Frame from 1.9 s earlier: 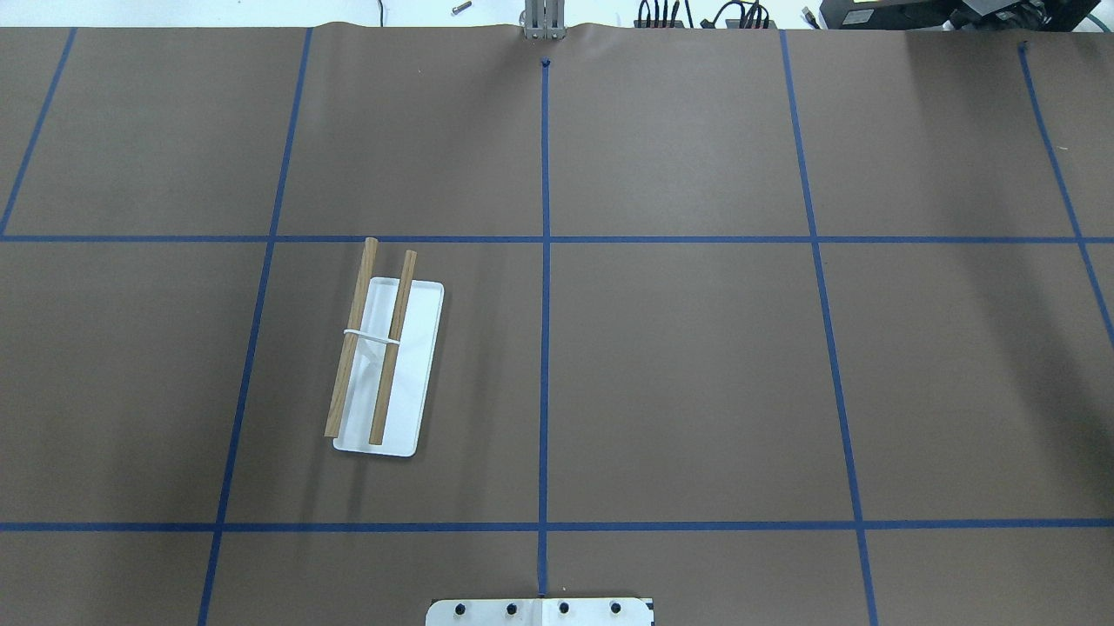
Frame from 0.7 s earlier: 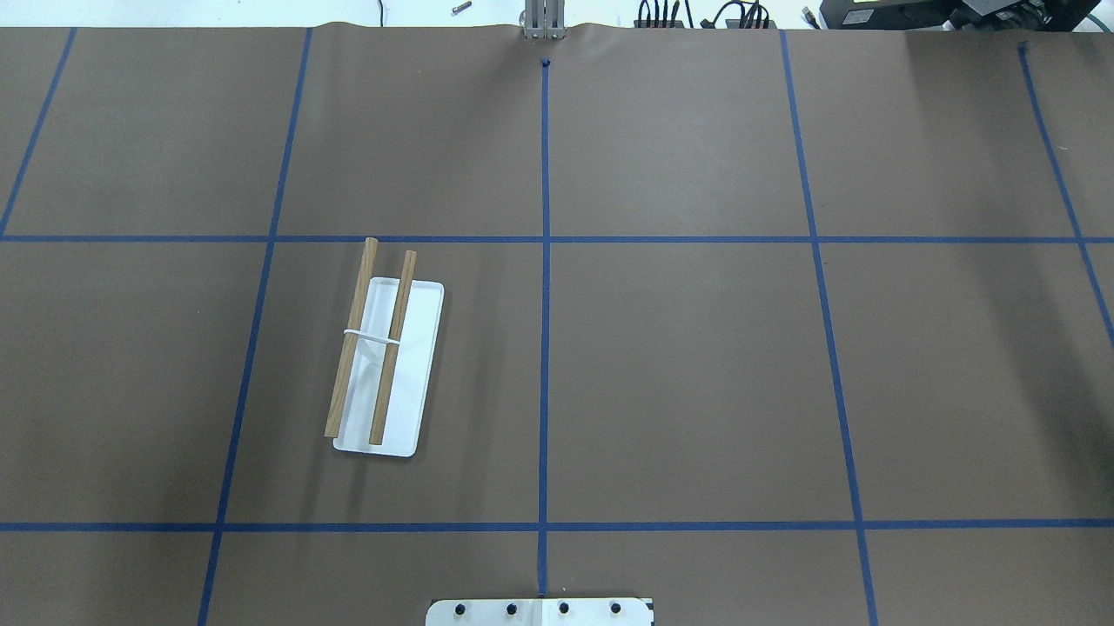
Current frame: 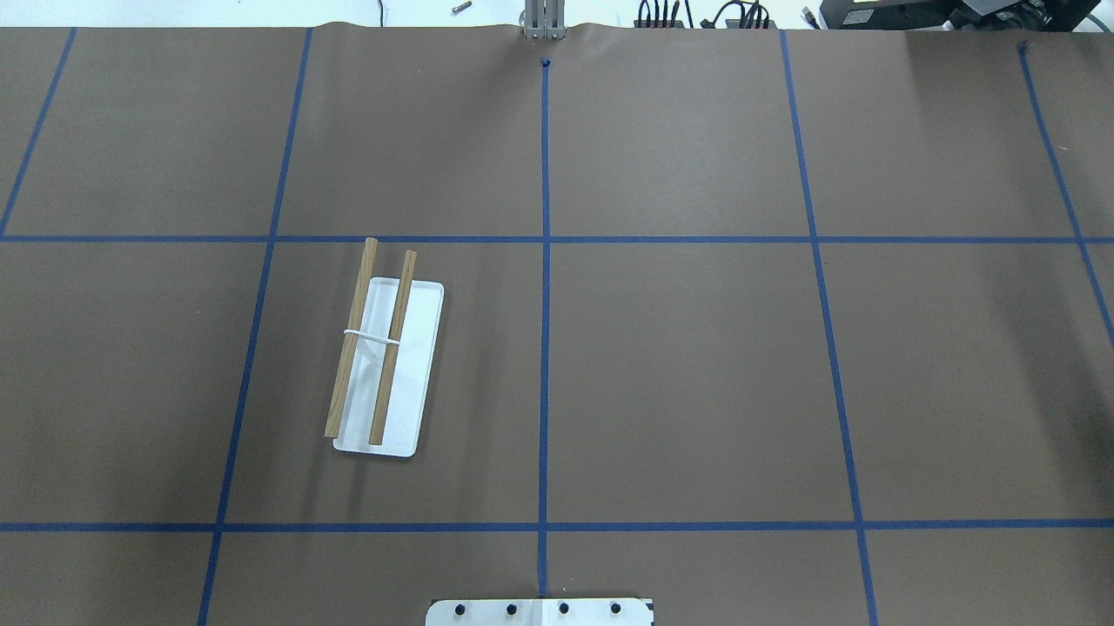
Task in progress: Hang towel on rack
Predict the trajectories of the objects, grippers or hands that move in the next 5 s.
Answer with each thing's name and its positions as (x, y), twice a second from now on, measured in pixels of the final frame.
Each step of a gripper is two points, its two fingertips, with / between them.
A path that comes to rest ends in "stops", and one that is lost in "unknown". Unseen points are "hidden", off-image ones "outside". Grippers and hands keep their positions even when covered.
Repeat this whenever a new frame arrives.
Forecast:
grey and blue towel: hidden hidden hidden hidden hidden hidden hidden hidden hidden (1006, 224) (842, 194)
robot's left gripper: outside outside outside outside outside outside outside outside outside (107, 166)/(162, 119) (271, 145)/(319, 75)
robot's right gripper: outside outside outside outside outside outside outside outside outside (1062, 165)/(1063, 165) (864, 154)/(865, 154)

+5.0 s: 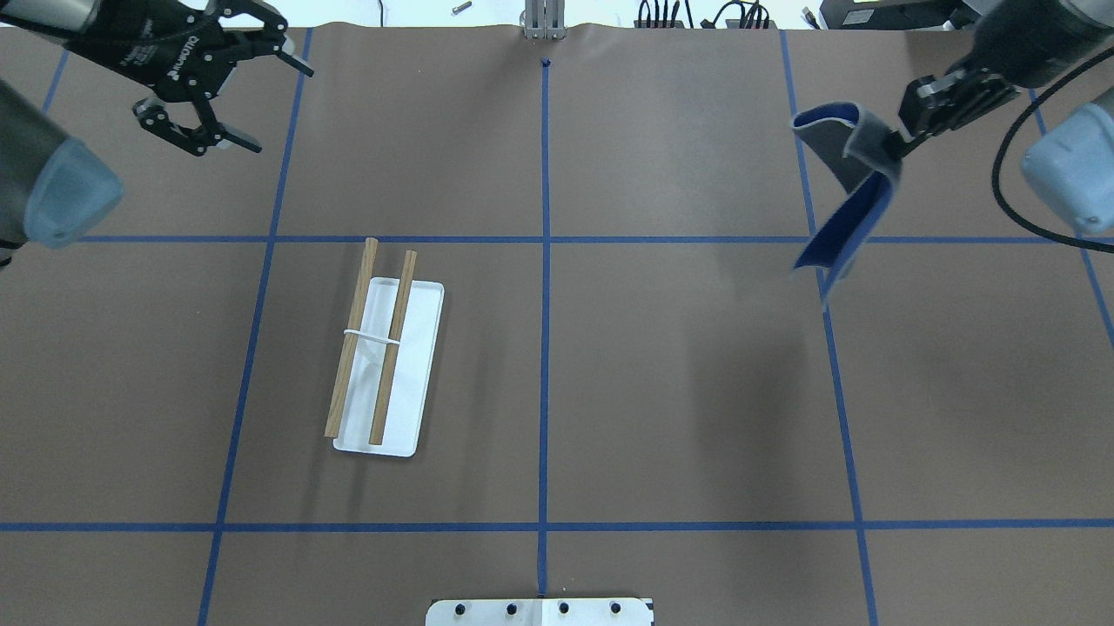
grey and blue towel: (855, 191) (713, 218) (625, 238) (608, 242) (599, 247) (591, 246) (596, 257) (577, 253) (513, 278) (449, 302) (427, 319)
robot's left gripper: (257, 144)/(305, 76) (389, 167)/(433, 88) (476, 217)/(518, 138) (506, 227)/(546, 148) (520, 220)/(559, 140) (531, 219)/(563, 152) (556, 192)/(558, 189) (553, 194)/(554, 192) (488, 232)/(490, 231) (431, 258)/(432, 256) (400, 272)/(401, 270)
robot's right gripper: (881, 154)/(882, 153) (726, 180)/(726, 180) (639, 203)/(640, 203) (616, 206)/(617, 205) (606, 210)/(607, 209) (597, 209)/(598, 209) (594, 210)/(596, 209) (578, 211)/(616, 201) (654, 210)/(726, 195) (727, 198)/(798, 190) (777, 193)/(847, 188)

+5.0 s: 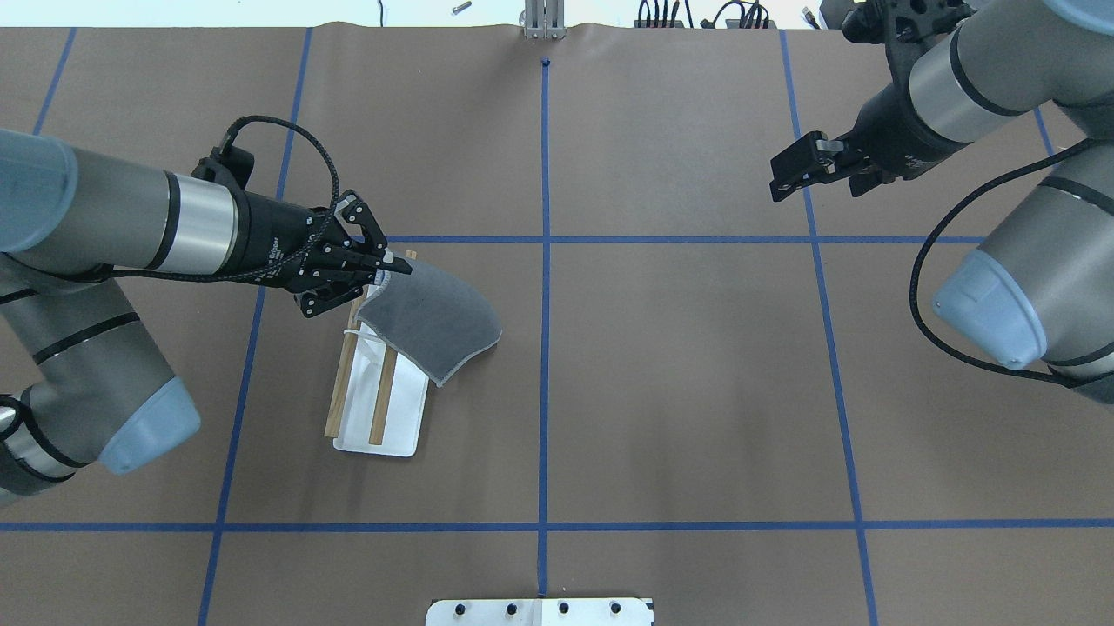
grey and blue towel: (430, 318) (392, 323) (375, 318) (360, 311) (356, 311) (373, 312) (395, 313) stops
robot's left gripper: (405, 270)/(406, 268) (353, 277)/(354, 276) (303, 278)/(304, 277) (282, 290)/(283, 289) (277, 295)/(278, 294) (245, 316)/(272, 278) (168, 274)/(212, 230) (1, 246)/(62, 233) outside outside outside
robot's right gripper: (773, 194)/(843, 189) (806, 182)/(877, 179) (814, 176)/(885, 173) (816, 175)/(887, 172) (817, 175)/(887, 172) (818, 174)/(889, 171) (862, 178)/(932, 173) (960, 180)/(1031, 169) (1063, 180)/outside outside outside

